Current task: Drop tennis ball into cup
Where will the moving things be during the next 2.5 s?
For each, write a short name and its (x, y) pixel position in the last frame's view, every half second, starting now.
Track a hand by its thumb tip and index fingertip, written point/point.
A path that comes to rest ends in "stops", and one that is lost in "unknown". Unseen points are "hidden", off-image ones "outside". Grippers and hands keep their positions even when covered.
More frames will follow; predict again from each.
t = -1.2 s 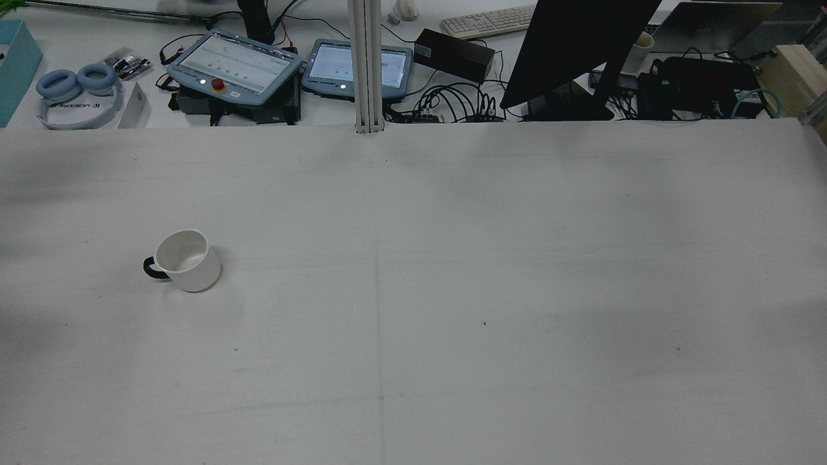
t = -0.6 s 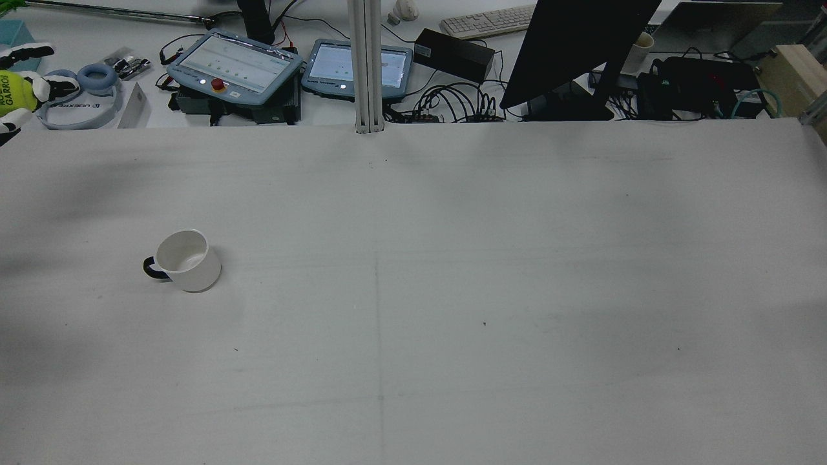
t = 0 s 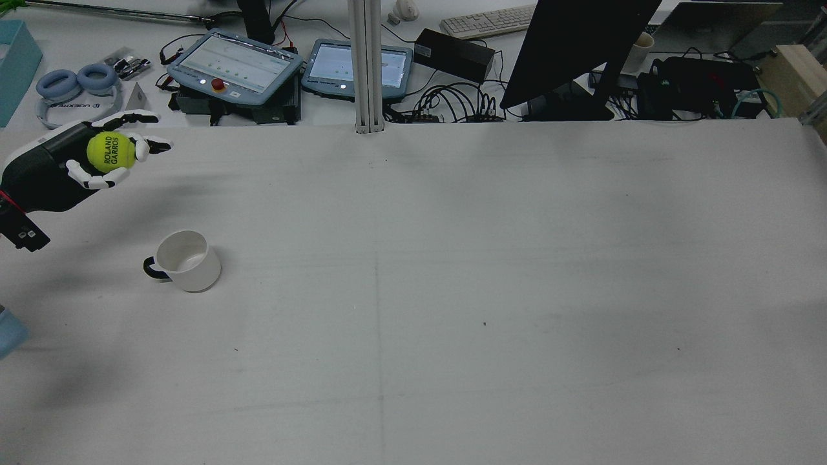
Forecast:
yellow tennis ball: (111, 152) (122, 153) (133, 171) (144, 190) (185, 255) (185, 260)
black and white robot hand: (128, 172)/(159, 119) (138, 172)/(173, 114) (149, 190)/(185, 131) (160, 209)/(197, 148) (159, 223)/(187, 154) (128, 180)/(152, 110)

